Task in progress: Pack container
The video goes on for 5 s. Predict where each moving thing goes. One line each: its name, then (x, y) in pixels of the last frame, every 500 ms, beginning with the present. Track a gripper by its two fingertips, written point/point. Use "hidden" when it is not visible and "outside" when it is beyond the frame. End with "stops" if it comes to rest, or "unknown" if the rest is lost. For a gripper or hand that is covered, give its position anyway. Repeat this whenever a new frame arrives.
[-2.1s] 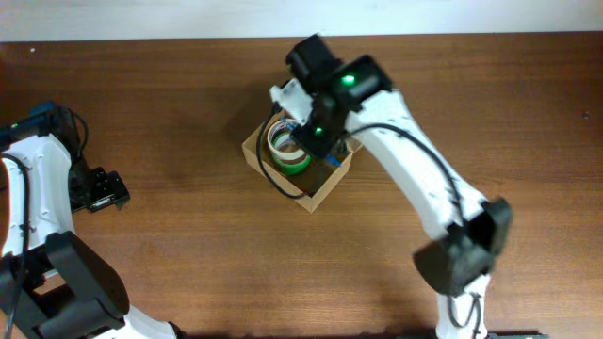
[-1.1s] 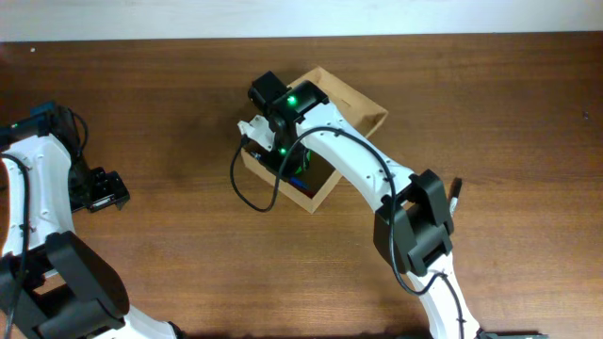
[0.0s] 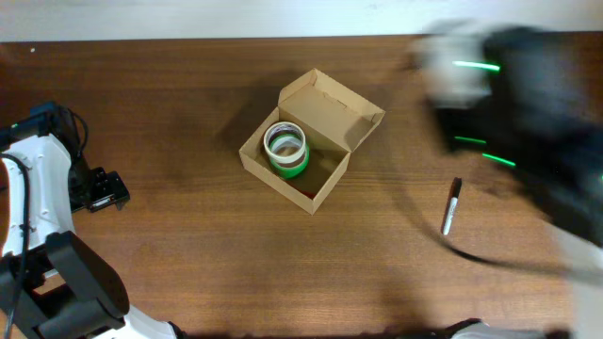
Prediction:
white marker with black cap: (452, 206) (452, 206) (452, 206) (452, 206) (451, 205) (450, 129) hidden hidden (291, 152) (285, 161) (279, 170)
robot's right gripper: (436, 101)/(467, 88) (471, 171)/(497, 178) (437, 193)/(461, 199) (444, 198)/(465, 205) (448, 211)/(450, 212) (439, 168)/(439, 168) (383, 80)/(384, 79) (318, 150)/(318, 150) (302, 151)/(302, 151) (286, 164)/(286, 163) (276, 178)/(277, 175)

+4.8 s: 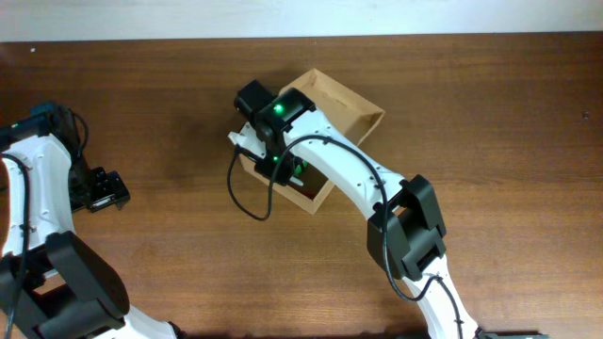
cardboard box with hinged lid: (312, 141) (307, 142) (307, 142) (307, 142) (307, 142) (298, 136) (288, 129) (288, 129) (288, 129) (288, 127) (283, 124)
white tape roll: hidden hidden (281, 146) (281, 146) (281, 146) (275, 145) (269, 144) stops
green tape roll: (289, 156) (286, 159) (286, 159) (286, 159) (286, 159) (282, 156) (278, 153) stops
robot's left gripper: (69, 233)/(120, 210) (69, 233)/(120, 210) (69, 233)/(120, 210) (92, 185)/(132, 160) (113, 99)/(122, 97) (147, 100)/(157, 100) (148, 109)/(175, 109) (207, 116)/(215, 113) (233, 109)/(233, 109) (243, 94)/(243, 94) (260, 89)/(260, 89)
robot's right gripper: (278, 173)/(278, 172) (279, 178)/(282, 172) (294, 122)/(305, 106) (534, 90)/(553, 92) (435, 125)/(435, 125) (363, 123)/(363, 123) (336, 99)/(336, 99) (348, 103)/(348, 103) (342, 110)/(342, 110) (327, 106)/(327, 106) (319, 93)/(319, 93)

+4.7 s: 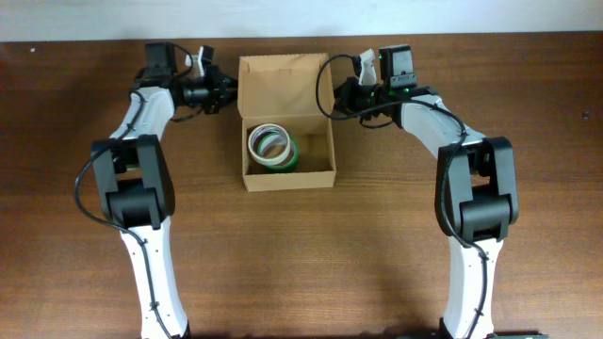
cardboard box with hinged lid: (287, 123) (279, 124) (274, 129) (275, 143) (277, 155) stops
robot's left gripper: (251, 86)/(251, 86) (258, 73)/(258, 73) (251, 36)/(251, 36) (245, 86)/(245, 86) (242, 138)/(242, 138) (239, 164)/(239, 164) (239, 169)/(239, 169) (193, 92)/(195, 92) (129, 73)/(189, 72) stops
robot's right gripper: (324, 99)/(324, 99) (317, 93)/(317, 93) (309, 68)/(309, 68) (309, 95)/(309, 95) (310, 154)/(310, 154) (320, 162)/(320, 162) (320, 168)/(320, 168) (419, 85)/(419, 85) (417, 89)/(471, 95) (417, 90)/(471, 96) (461, 32)/(528, 37)

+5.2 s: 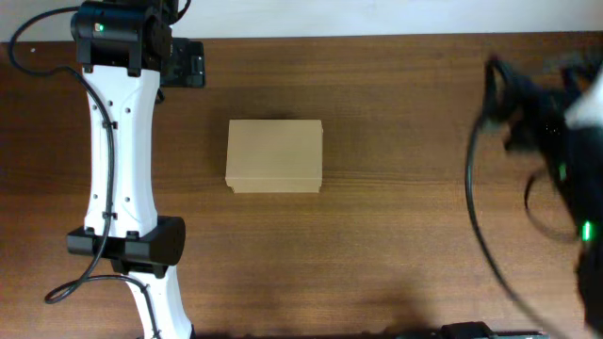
robot's left gripper: (129, 73)/(189, 72) (129, 73)/(189, 72) (129, 73)/(189, 72) (129, 73)/(189, 72) (141, 73)/(201, 76) (121, 123)/(191, 122) (43, 150)/(112, 124) (70, 205)/(124, 178) (94, 216)/(144, 190) (112, 233)/(159, 208) (112, 233)/(159, 208)
robot's right gripper: (489, 69)/(561, 74) (453, 200)/(507, 205) (431, 204)/(477, 208) stops

